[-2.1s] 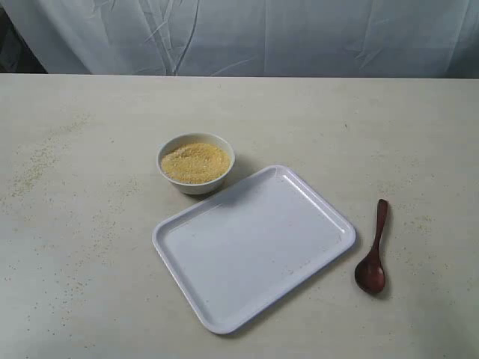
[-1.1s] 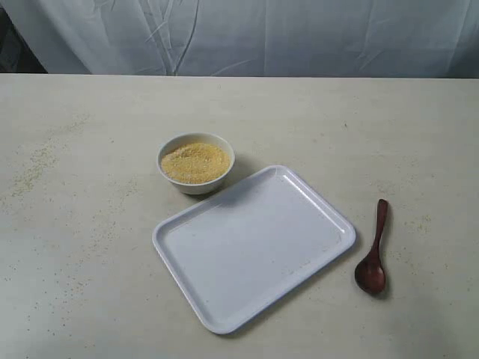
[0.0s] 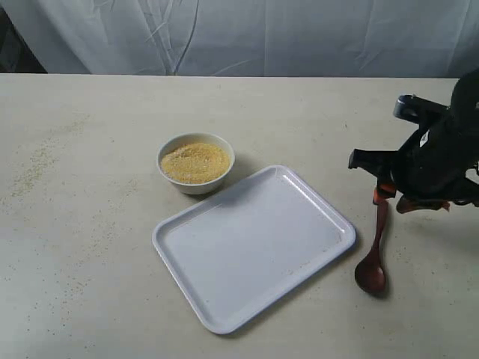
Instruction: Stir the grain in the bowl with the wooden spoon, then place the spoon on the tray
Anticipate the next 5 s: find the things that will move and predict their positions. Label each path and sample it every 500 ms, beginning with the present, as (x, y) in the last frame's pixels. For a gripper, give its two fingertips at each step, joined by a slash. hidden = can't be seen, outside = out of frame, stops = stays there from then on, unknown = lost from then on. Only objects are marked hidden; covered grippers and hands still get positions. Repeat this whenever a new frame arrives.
dark wooden spoon: (373, 254) (373, 254) (373, 239) (267, 144) (215, 104) (201, 101) (197, 100) (197, 109) (200, 126) (203, 142) (203, 142)
robot's right gripper: (376, 199)/(404, 206) (368, 215)/(395, 222) (376, 205)/(387, 208) (277, 73)/(286, 80) (232, 87)/(239, 93) (211, 88)/(218, 93) (211, 97)/(218, 102) (218, 105)/(226, 109) (218, 105)/(244, 118) (247, 113)/(248, 112) (240, 23)/(240, 23)

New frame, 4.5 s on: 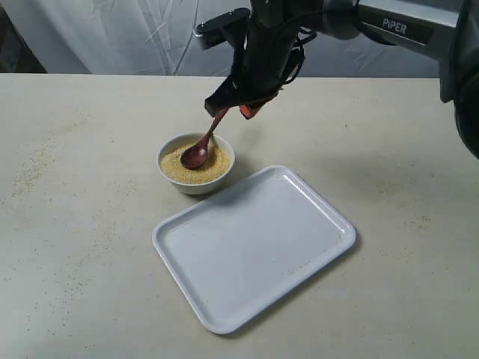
robot's right gripper: (247, 113)/(248, 112) (240, 23)/(240, 23) (221, 65)/(221, 65) (253, 100)/(257, 109) (235, 99)/(245, 116) (237, 104)/(249, 110) outside (366, 92)/(366, 92) (244, 78)/(244, 78) (316, 64)/(316, 64) (295, 28)/(295, 28)

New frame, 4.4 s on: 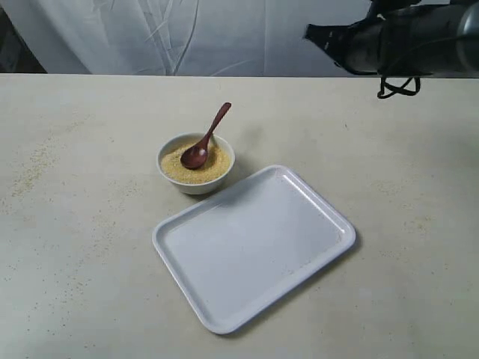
dark wooden spoon: (203, 142) (203, 142) (203, 142) (203, 142) (203, 142) (203, 142) (203, 142) (203, 142) (203, 142) (214, 138) (205, 132)
robot's right gripper: (339, 54)/(339, 54) (248, 78)/(248, 78) (282, 37)/(282, 37) (322, 24)/(322, 24) (303, 42)/(303, 42) (305, 64)/(305, 64) (332, 18)/(332, 18) (267, 96)/(267, 96) (237, 100)/(248, 116) (216, 98)/(218, 101) (182, 79)/(185, 78)

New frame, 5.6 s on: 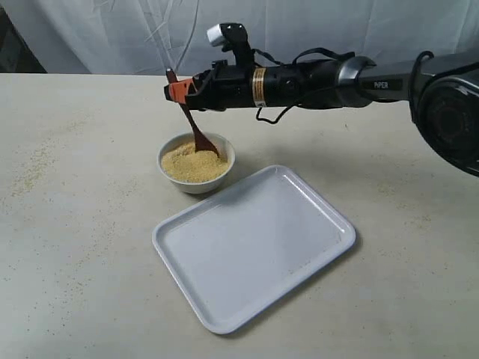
dark wooden spoon: (195, 125) (197, 127) (195, 120) (184, 133) (192, 127) (181, 117) (187, 104) (205, 161) (220, 89) (283, 108) (278, 194)
white bowl of yellow grain: (196, 162) (196, 162) (195, 162) (194, 164) (192, 165) (187, 168) stops
robot's right gripper: (167, 92)/(170, 90) (166, 96)/(169, 94) (161, 82)/(164, 80) (148, 92)/(151, 90) (152, 102)/(155, 100) (147, 78)/(151, 76) (139, 41)/(143, 39) (143, 112)/(146, 113) (154, 60)/(159, 59) (349, 42)/(355, 39) (230, 170)/(234, 171)

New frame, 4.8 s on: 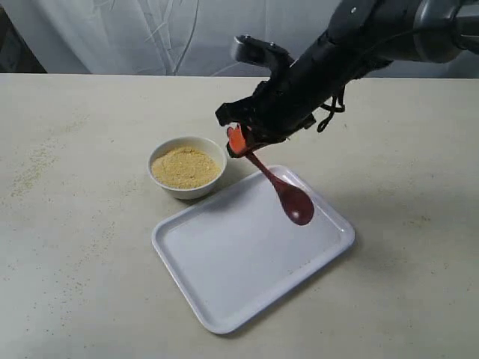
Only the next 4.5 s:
dark wooden spoon: (277, 185) (280, 208) (284, 224) (286, 215) stops
robot's right gripper: (234, 153)/(238, 152) (232, 189)/(236, 191) (238, 199)/(264, 202) (319, 152)/(321, 152) outside outside outside outside outside outside

